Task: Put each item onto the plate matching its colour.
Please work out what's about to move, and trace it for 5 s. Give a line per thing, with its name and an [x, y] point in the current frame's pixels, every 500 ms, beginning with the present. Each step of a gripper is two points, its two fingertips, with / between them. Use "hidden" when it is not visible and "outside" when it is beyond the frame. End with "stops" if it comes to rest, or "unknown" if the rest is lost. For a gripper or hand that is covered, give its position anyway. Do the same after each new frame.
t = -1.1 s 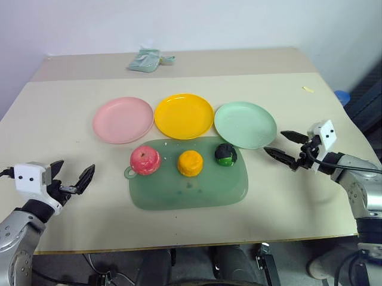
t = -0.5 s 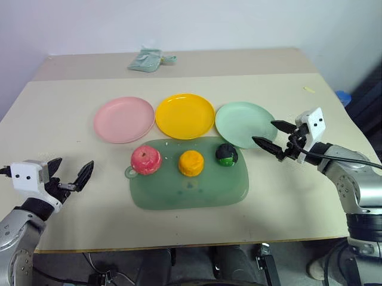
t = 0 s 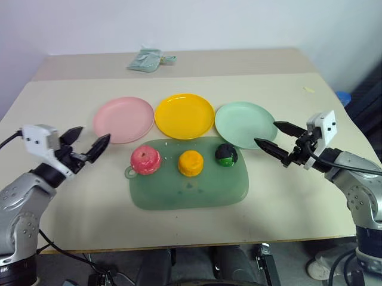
pinkish red apple-shaped item: [146, 160] [146, 156] [137, 137] [117, 113] [119, 118] stops
yellow cake-shaped item: [190, 163] [190, 163] [190, 163] [190, 163] [190, 163] [186, 135] [190, 119] [195, 120] stops
green and black ball: [226, 155] [226, 155] [226, 155] [226, 155] hidden [226, 155] [226, 155] [226, 155] [232, 147] [242, 133] [248, 125]
left gripper: [83, 127]/[110, 134] [122, 136]/[143, 150] [128, 129]/[147, 142] [107, 105]/[127, 112] [105, 130]/[127, 143] [124, 161]/[144, 180] [138, 165]/[157, 185] [148, 160]/[166, 182] [138, 158]/[157, 179] [112, 156]/[134, 172] [85, 161]/[110, 173]
right gripper: [273, 123]/[254, 139] [258, 140]/[242, 160] [250, 147]/[235, 169] [228, 138]/[214, 162] [203, 146]/[191, 170] [190, 124]/[179, 144] [202, 99]/[187, 118] [220, 125]/[207, 143] [240, 140]/[227, 157] [265, 132]/[248, 148] [286, 138]/[269, 155]

